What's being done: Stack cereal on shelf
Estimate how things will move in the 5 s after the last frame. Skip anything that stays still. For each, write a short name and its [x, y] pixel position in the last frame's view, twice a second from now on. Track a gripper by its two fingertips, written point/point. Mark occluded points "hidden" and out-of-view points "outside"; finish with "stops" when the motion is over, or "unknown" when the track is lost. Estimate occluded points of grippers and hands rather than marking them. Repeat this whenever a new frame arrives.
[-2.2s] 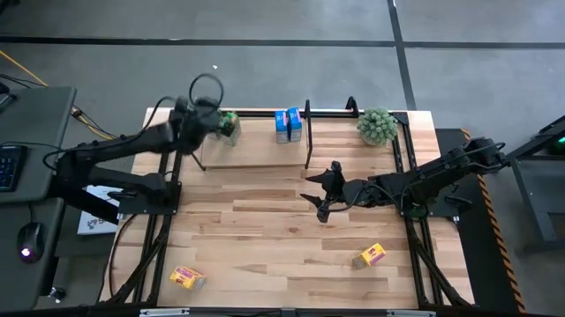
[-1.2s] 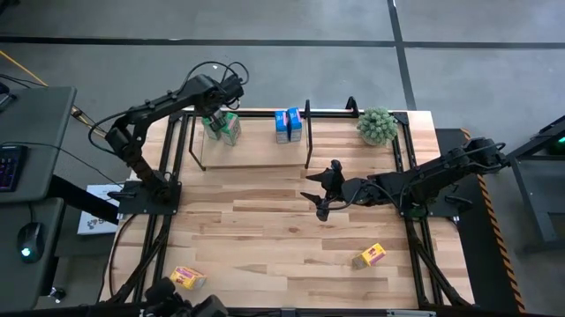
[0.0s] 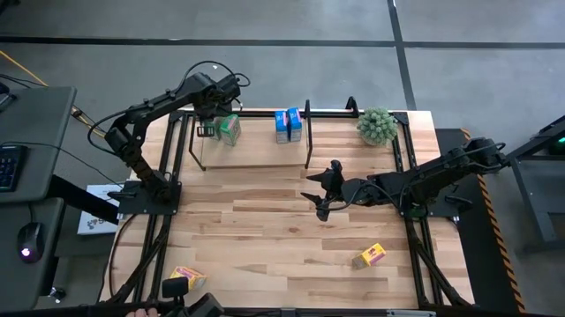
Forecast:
robot's left gripper: [202, 115]/[202, 115] [199, 119]/[199, 119] [204, 123]/[204, 123] [208, 108]/[208, 108] [212, 89]/[212, 89] [210, 98]/[210, 98] [215, 104]/[215, 104] [210, 100]/[210, 100] [230, 104]/[230, 104] [249, 125]/[249, 125] [240, 120]/[240, 120]

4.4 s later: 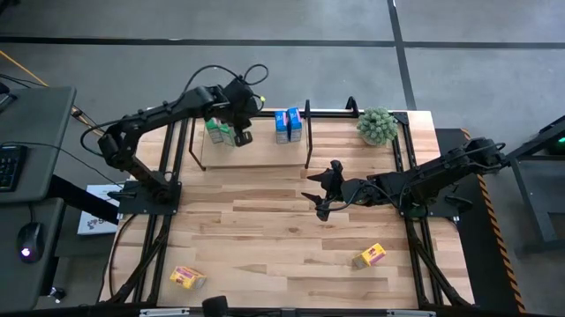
robot's left gripper: [249, 124]/[249, 124] [241, 119]/[241, 119] [237, 116]/[237, 116] [235, 114]/[235, 114] [258, 127]/[258, 127] [252, 182]/[252, 182] [247, 181]/[247, 192] [250, 179]/[248, 199] [246, 240]/[239, 262] [220, 280]/[209, 305] [200, 283]/[190, 305]

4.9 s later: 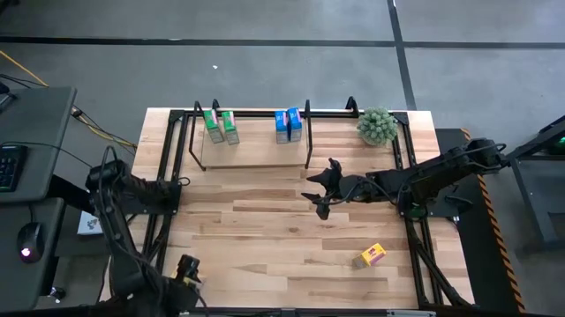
yellow cereal box: [188, 278] [188, 278] [188, 278] [188, 278] [191, 275] [214, 244] [251, 177] [258, 149] stops
robot's left gripper: [201, 282]/[191, 305] [202, 279]/[191, 299] [192, 268]/[183, 288] [188, 266]/[181, 287] [188, 268]/[182, 284] [218, 254]/[213, 263] [244, 170]/[242, 180] [256, 150]/[256, 158] [253, 142]/[253, 151] [254, 141]/[254, 153] [253, 135]/[253, 148]

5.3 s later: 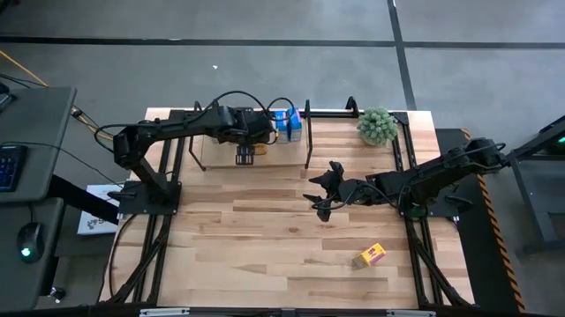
robot's left gripper: [250, 131]/[250, 144] [245, 129]/[246, 143] [243, 168]/[244, 177] [244, 186]/[244, 186] [240, 185]/[240, 185] [240, 184]/[240, 184] [240, 184]/[240, 184] [241, 185]/[241, 185] [241, 185]/[241, 185] [241, 182]/[241, 182] [237, 181]/[237, 181]
robot's right gripper: [303, 195]/[308, 181] [303, 194]/[308, 180] [302, 194]/[306, 180] [296, 193]/[299, 178] [310, 218]/[314, 205] [363, 259]/[367, 241] [376, 266]/[371, 248] [384, 260]/[378, 243] [372, 265]/[366, 249] [368, 265]/[365, 256] [304, 247]/[301, 235]

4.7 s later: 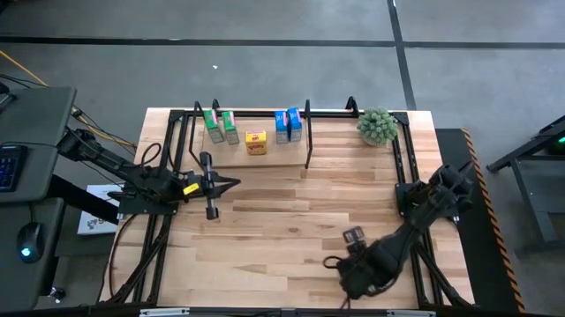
robot's left gripper: [240, 181]/[240, 181] [226, 181]/[226, 181] [217, 174]/[217, 174] [220, 179]/[220, 179] stops
robot's right gripper: [358, 265]/[354, 255] [283, 220]/[281, 208] [270, 178]/[270, 167] [270, 162]/[272, 152] [269, 158]/[271, 149] [265, 159]/[267, 150] [263, 162]/[266, 153] [261, 162]/[264, 152] [257, 162]/[260, 147] [252, 158]/[255, 142] [252, 153]/[256, 138]

